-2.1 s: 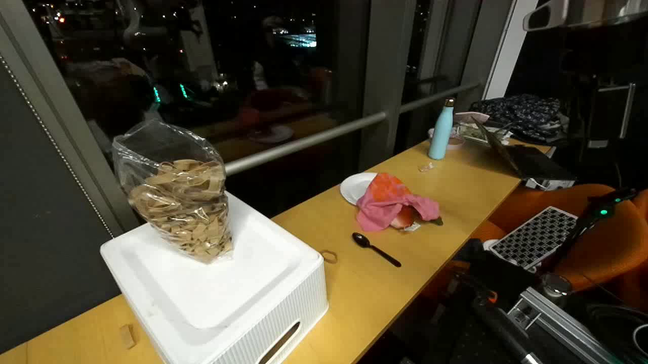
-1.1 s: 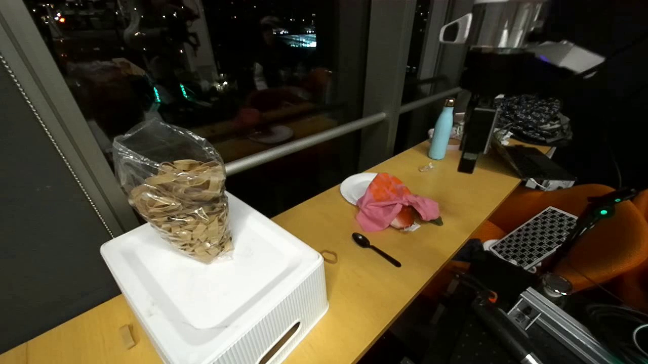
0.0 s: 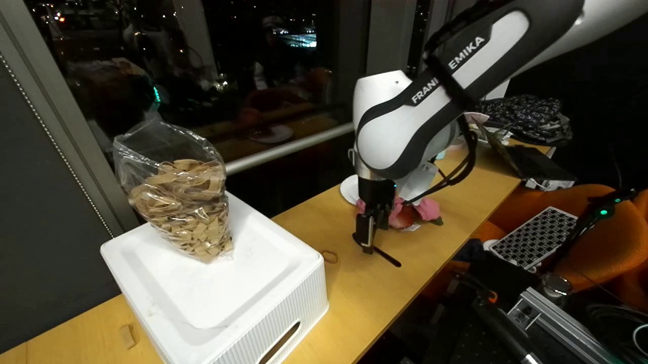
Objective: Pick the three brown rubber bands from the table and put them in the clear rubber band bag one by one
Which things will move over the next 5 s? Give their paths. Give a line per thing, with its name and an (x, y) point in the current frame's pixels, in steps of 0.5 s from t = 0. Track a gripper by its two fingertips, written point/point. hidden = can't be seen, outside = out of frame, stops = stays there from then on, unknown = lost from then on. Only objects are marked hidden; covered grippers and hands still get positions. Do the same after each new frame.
gripper: (384, 229)/(371, 251) (361, 228)/(344, 248) (346, 243)/(327, 263) (335, 244)/(313, 263) (331, 247)/(307, 264) (329, 251)/(306, 268) (326, 251)/(308, 264) (322, 241)/(296, 254) (324, 243)/(297, 253) (327, 248)/(300, 258) (321, 253)/(295, 264)

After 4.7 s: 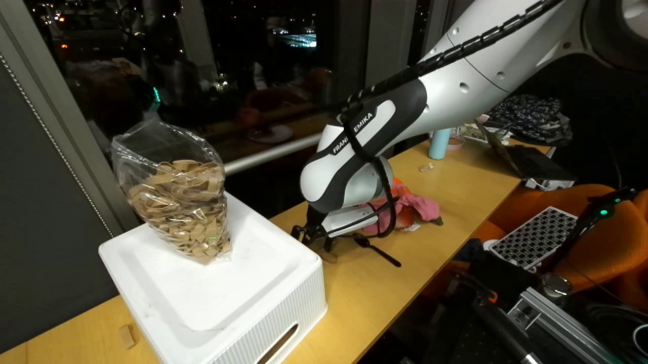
brown rubber band: hidden hidden hidden hidden hidden hidden hidden hidden (297, 254) (299, 240) (309, 214)
gripper: (326, 250)/(299, 260) (319, 254)/(293, 266) (320, 255)/(294, 267) (327, 255)/(301, 269) (323, 253)/(299, 268) (315, 250)/(290, 267) (306, 254)/(292, 264) (299, 258)/(298, 258) (299, 254)/(299, 255) (298, 239)/(297, 239) (323, 212)/(323, 212)

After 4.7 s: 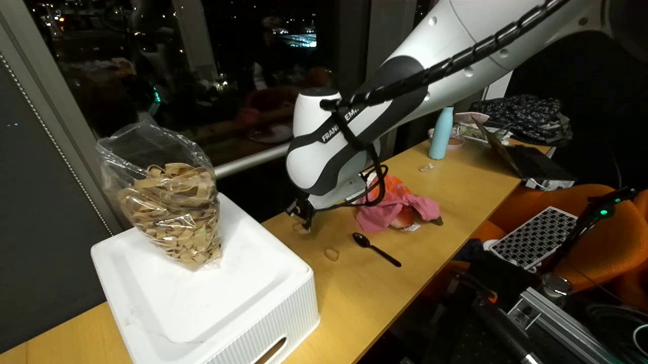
brown rubber band: (302, 229) (315, 202) (329, 176) (291, 148) (228, 132) (184, 149) (152, 155) (144, 172) stops
gripper: (306, 227)/(305, 227) (336, 199)/(336, 199) (337, 172)/(337, 173) (300, 142)/(300, 143) (236, 126)/(236, 127) (194, 141)/(194, 142) (159, 138)/(158, 140) (166, 128)/(145, 150) (196, 97)/(158, 132) (299, 62)/(267, 93) (373, 89)/(347, 116)

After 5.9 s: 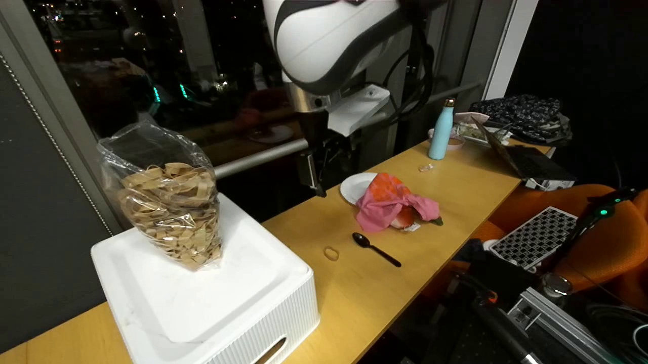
brown rubber band: (331, 254) (331, 254) (331, 254) (331, 254) (331, 254) (332, 253) (332, 250) (329, 234) (320, 189) (290, 138) (233, 123)
gripper: (346, 170)/(324, 193) (344, 206)/(325, 230) (347, 223)/(328, 246) (346, 240)/(328, 263) (348, 241)/(331, 263) (342, 243)/(330, 257) (337, 250)/(335, 252) (334, 243)/(334, 243) (326, 195)/(326, 195) (303, 121)/(303, 121) (241, 118)/(240, 118)

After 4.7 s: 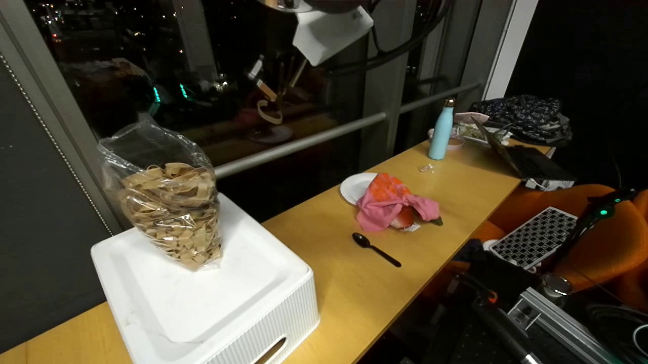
brown rubber band: (269, 112) (201, 132) (184, 144) (180, 155) (177, 165) stops
gripper: (275, 106)/(275, 106) (209, 125)/(209, 125) (163, 132)/(158, 138) (174, 101)/(151, 127) (284, 78)/(263, 101) (357, 134)/(344, 154) (353, 199)/(343, 222) (320, 221)/(310, 248) (314, 221)/(301, 246) (307, 230)/(294, 255) (299, 225)/(283, 249)

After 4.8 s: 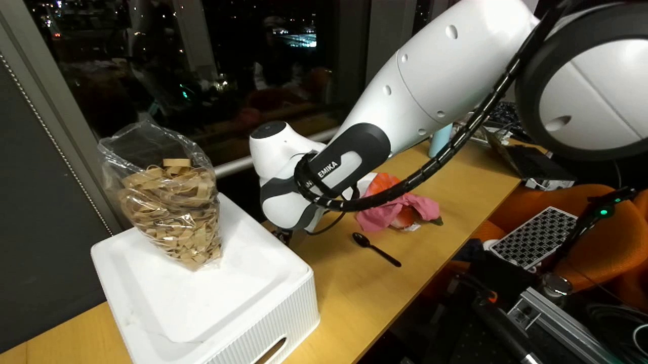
brown rubber band: hidden hidden hidden (291, 222) (291, 190) (292, 141) (266, 133) (226, 145) (187, 157) (179, 167) (180, 169)
gripper: (302, 228)/(287, 252) (296, 226)/(283, 246) (291, 235)/(286, 242) (294, 229)/(293, 229) (306, 188)/(306, 189) (318, 140)/(317, 140) (269, 111)/(269, 111) (220, 143)/(220, 143) (192, 152)/(192, 152) (192, 149)/(184, 162) (196, 122)/(173, 157)

